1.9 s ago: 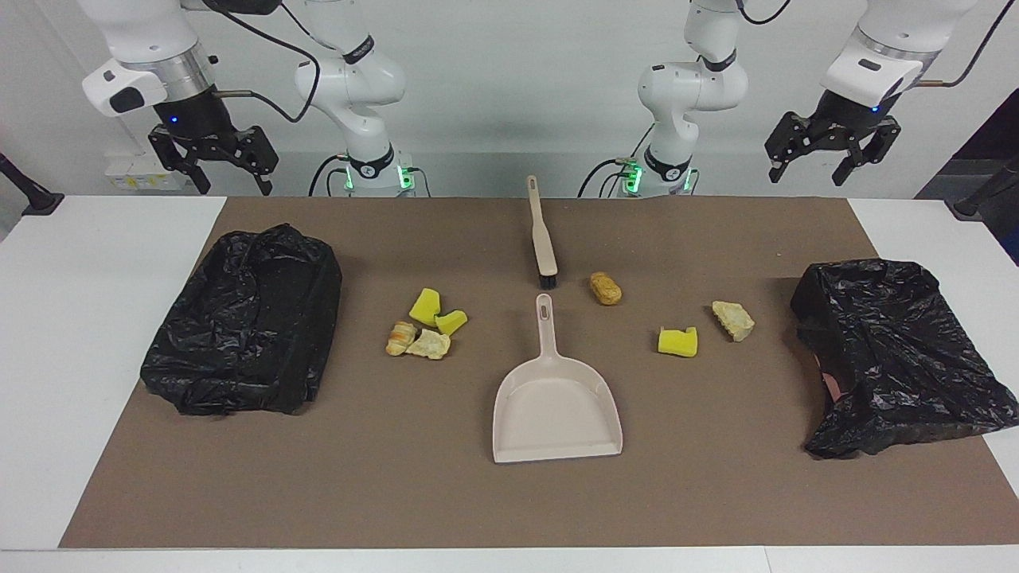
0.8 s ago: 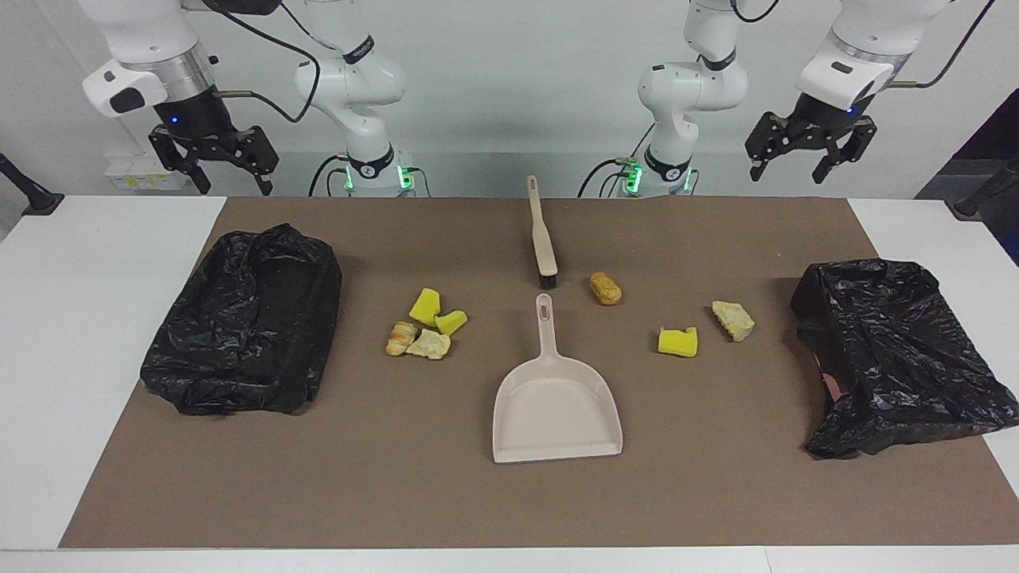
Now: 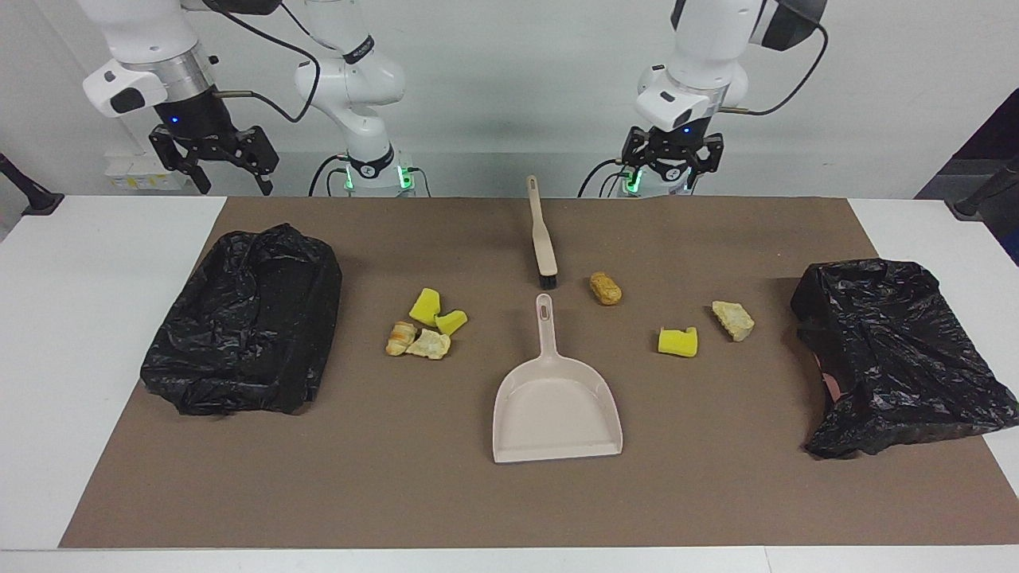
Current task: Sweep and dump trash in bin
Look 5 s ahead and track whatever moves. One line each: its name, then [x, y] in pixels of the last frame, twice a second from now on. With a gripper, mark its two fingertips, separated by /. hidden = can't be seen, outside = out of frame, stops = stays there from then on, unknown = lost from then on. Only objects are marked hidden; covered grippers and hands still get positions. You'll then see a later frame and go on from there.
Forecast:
beige hand brush with black bristles: [541, 237] [541, 237] [541, 237] [541, 237] [548, 241] [603, 258] [703, 282] [775, 296] [776, 304] [761, 303] [727, 305]
pale bread chunk: [732, 320] [732, 320] [732, 320] [732, 320] [732, 320] [732, 320] [732, 320] [732, 320] [732, 320] [730, 319] [700, 313]
robot's left gripper: [636, 181]/[686, 185] [552, 192]/[594, 194] [525, 205]/[562, 205] [524, 209]/[549, 210] [532, 210]/[542, 210] [584, 222]/[596, 222] [678, 244]/[689, 242] [761, 261]/[772, 259] [751, 266]/[762, 264] [742, 265]/[753, 264] [711, 265]/[723, 265]
robot's right gripper: [208, 190]/[266, 192] [208, 190]/[266, 192] [209, 190]/[266, 192] [209, 190]/[266, 192] [225, 191]/[283, 191] [295, 196]/[353, 193] [405, 262]/[457, 262] [499, 311]/[548, 315] [524, 333]/[569, 333] [525, 335]/[564, 333] [536, 336]/[551, 335]

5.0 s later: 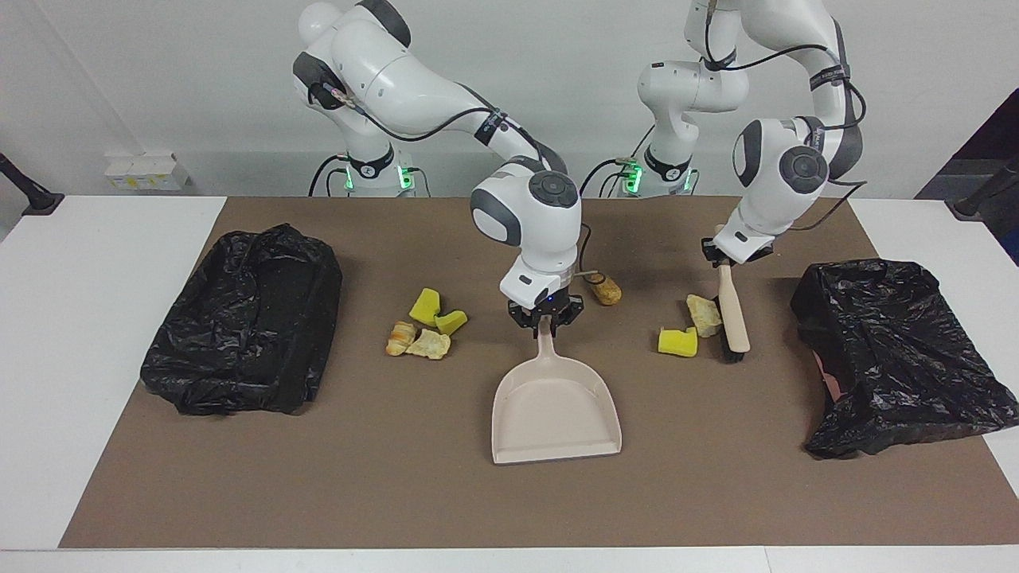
beige dustpan: [554, 401] [559, 361] [541, 303] [541, 278] [548, 272] stops
beige hand brush with black bristles: [731, 306] [696, 300] [696, 300] [698, 302] [674, 302] [617, 281] [584, 263] [595, 281] [615, 312] [630, 336] [610, 307]
golden-brown nugget: [605, 288] [605, 288] [605, 288] [605, 288] [605, 288] [590, 285] hidden hidden [566, 281] stops
yellow sponge piece: [678, 341] [663, 342] [661, 342] [661, 342] [644, 343] [604, 344] [589, 344] [589, 344] [589, 344] [586, 341] [570, 317]
pale bread chunk: [704, 314] [668, 306] [666, 304] [666, 304] [648, 301] hidden hidden hidden [546, 253] stops
robot's left gripper: [716, 265]/[727, 265] [683, 256]/[694, 257] [687, 259]/[698, 259] [689, 262]/[701, 262] [674, 264]/[686, 266] [621, 249]/[631, 251] [583, 222]/[594, 225] [576, 224]/[587, 227] [626, 270]/[637, 274] [649, 303]/[660, 309] [642, 272]/[650, 280]
robot's right gripper: [536, 336]/[551, 335] [525, 298]/[540, 294] [488, 244]/[497, 235] [478, 240]/[484, 230] [492, 247]/[497, 237] stops

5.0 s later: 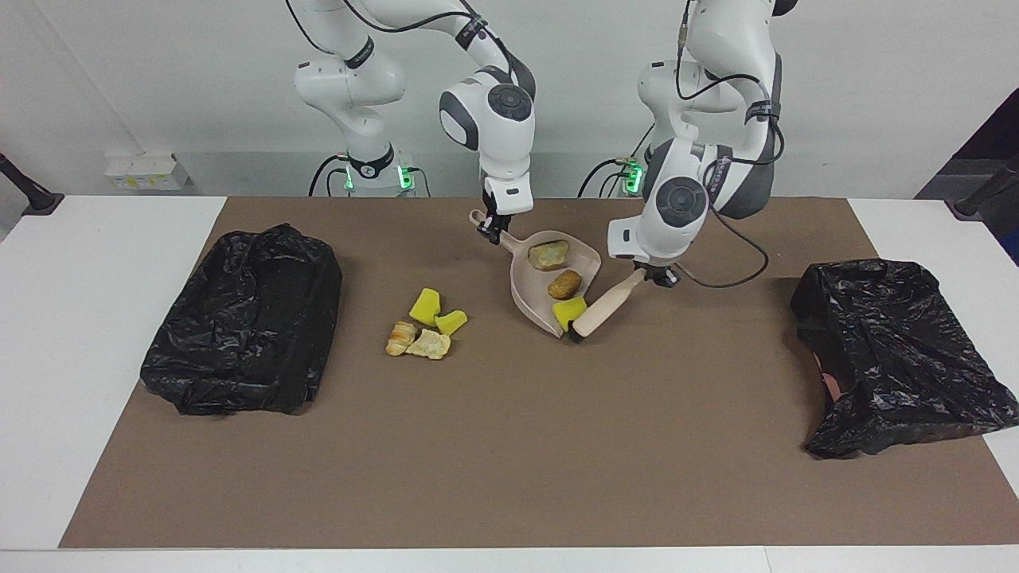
beige dustpan: [549, 277] [549, 277] [549, 277] [531, 277] [444, 274] [303, 270] [232, 265] [214, 259] [219, 247] [276, 235] [391, 275]
beige hand brush with black bristles: [608, 304] [583, 277] [603, 277] [631, 271] [610, 262] [564, 239] [548, 232] stops
golden-brown nugget: [564, 285] [559, 275] [560, 277] [544, 276] [463, 272] [329, 266] [291, 275] [300, 274] stops
yellow sponge piece: [568, 314] [546, 299] [551, 302] [534, 302] [450, 301] [310, 297] [251, 296] [264, 307] [274, 312] stops
pale bread chunk: [548, 255] [548, 255] [548, 255] [531, 253] [450, 247] [321, 242] [272, 247] [277, 258] [282, 263] hidden [282, 263]
robot's left gripper: [639, 270]/[648, 278] [615, 242]/[624, 250] [617, 235]/[629, 239] [619, 224]/[631, 224] [595, 218]/[606, 217] [546, 202]/[556, 202] [536, 200]/[546, 200] [533, 201]/[549, 200] [531, 208]/[568, 211] [612, 237]/[657, 243] [706, 211]/[761, 219]
robot's right gripper: [494, 243]/[501, 234] [494, 243]/[501, 234] [494, 243]/[501, 234] [487, 242]/[494, 232] [375, 235]/[384, 224] [214, 225]/[226, 214] [142, 220]/[152, 208] [139, 224]/[145, 211] [136, 207]/[141, 193] [196, 175]/[210, 166] [350, 199]/[367, 194]

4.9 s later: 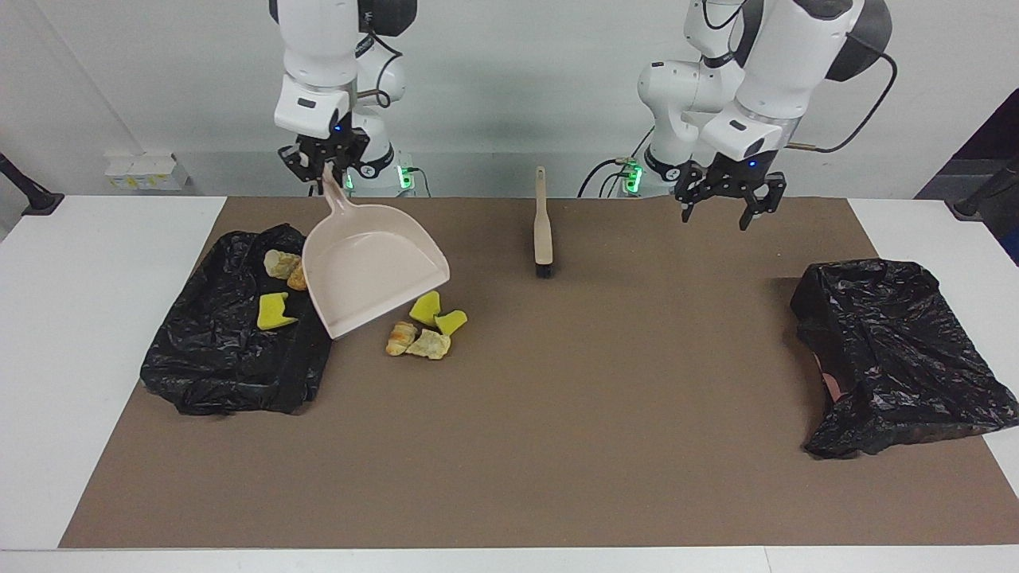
beige dustpan: [368, 263] [471, 316] [550, 384] [567, 402] stops
beige hand brush with black bristles: [543, 228] [543, 228] [543, 228] [543, 228] [543, 228] [543, 228] [543, 228] [543, 228] [543, 228] [538, 228] [520, 229]
robot's left gripper: [687, 219]/[739, 226] [754, 183]/[813, 192] [768, 190]/[828, 197] [775, 190]/[835, 196] [771, 190]/[831, 196] [751, 195]/[812, 203] [667, 260]/[723, 271] [589, 299]/[639, 305] [549, 318]/[594, 323] [542, 323]/[581, 326] [558, 329]/[573, 331]
robot's right gripper: [314, 191]/[331, 185] [456, 244]/[472, 243] [535, 312]/[551, 312] [551, 334]/[566, 333] [538, 327]/[581, 324] [536, 249]/[581, 247] [527, 196]/[567, 195] [519, 196]/[555, 194] [521, 199]/[552, 196] [535, 201]/[545, 199] [508, 196]/[518, 196]

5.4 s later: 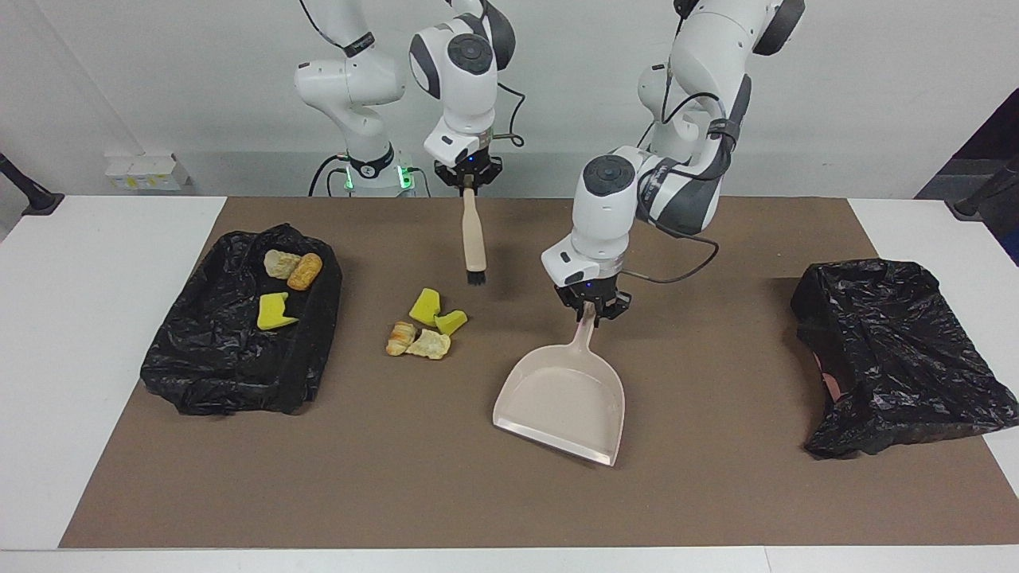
beige dustpan: [562, 396] [567, 372] [554, 348] [545, 328] [545, 316] [545, 314] [545, 314] [544, 305] [542, 296] [541, 291] [556, 298]
beige hand brush with black bristles: [473, 232] [398, 277] [370, 314] [392, 319] [449, 305] [494, 293] [505, 288] [480, 277] [467, 269] [499, 267] [492, 250]
yellow sponge piece: [425, 306] [425, 306] [425, 306] [430, 300] [451, 288] [469, 282] [473, 282] [477, 281] [491, 279] [526, 276] [536, 282]
small yellow and green sponge piece: [451, 322] [451, 322] [451, 322] [457, 321] [507, 319] [553, 325] [560, 331] [556, 324] [553, 314] [557, 302] [572, 306]
orange-striped pastry piece: [401, 337] [401, 337] [401, 337] [415, 330] [471, 313] [520, 303] [530, 302] [530, 294] [534, 285] [548, 280] [562, 287]
pale bread chunk: [428, 344] [428, 344] [428, 344] [442, 345] [481, 345] [511, 349] [516, 352] [513, 335] [515, 318] [531, 312] [549, 320]
robot's left gripper: [583, 319]/[598, 324] [617, 306]/[628, 315] [622, 305]/[629, 317] [612, 291]/[617, 303] [612, 282]/[619, 299] [612, 286]/[617, 297] [612, 286]/[616, 297] [614, 286]/[616, 298] [610, 281]/[611, 292] [610, 276]/[612, 287] [624, 284]/[627, 296]
robot's right gripper: [460, 195]/[471, 194] [375, 237]/[387, 237] [350, 276]/[362, 275] [372, 277]/[383, 276] [433, 265]/[444, 262] [492, 255]/[502, 252] [463, 228]/[474, 226] [418, 220]/[429, 219] [464, 232]/[475, 231] [499, 228]/[510, 226] [475, 211]/[486, 209]

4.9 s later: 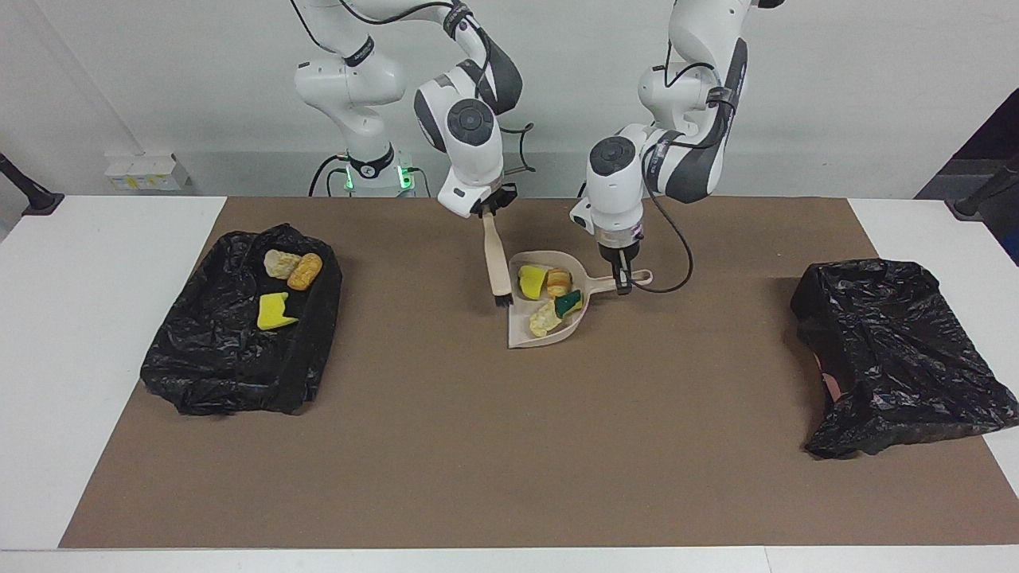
beige dustpan: [551, 296] [589, 299] [666, 289] [783, 277] [883, 280] [955, 292] [984, 292] [977, 273] [880, 302] [822, 325] [759, 352]
beige hand brush with black bristles: [495, 256] [505, 233] [527, 228] stops
yellow sponge piece: [532, 280] [568, 282] [642, 270] [753, 258] [845, 264] [910, 280] [888, 300] [870, 299] hidden hidden [868, 298]
small yellow and green sponge piece: [567, 304] [606, 307] [685, 296] [805, 280] [908, 280] [984, 291] [978, 299] [932, 322] [922, 326] stops
orange-striped pastry piece: [557, 285] [594, 288] [669, 277] [780, 261] [873, 263] [939, 275] [931, 333] [905, 341] stops
pale bread chunk: [545, 318] [582, 322] [663, 312] [791, 299] [889, 301] [948, 313] [936, 327] [896, 306] hidden hidden [888, 301]
robot's left gripper: [621, 282]/[623, 294] [656, 290]/[659, 303] [739, 280]/[743, 293] [855, 257]/[864, 269] [982, 242]/[999, 253] outside outside outside [963, 229]/[980, 243] [813, 268]/[831, 278] [675, 298]/[692, 302]
robot's right gripper: [481, 216]/[492, 214] [483, 189]/[494, 188] [524, 190]/[535, 189] [524, 200]/[534, 199] [521, 204]/[535, 203] [502, 222]/[541, 220] [416, 268]/[461, 267] [305, 263]/[357, 263] [228, 205]/[285, 204] stops

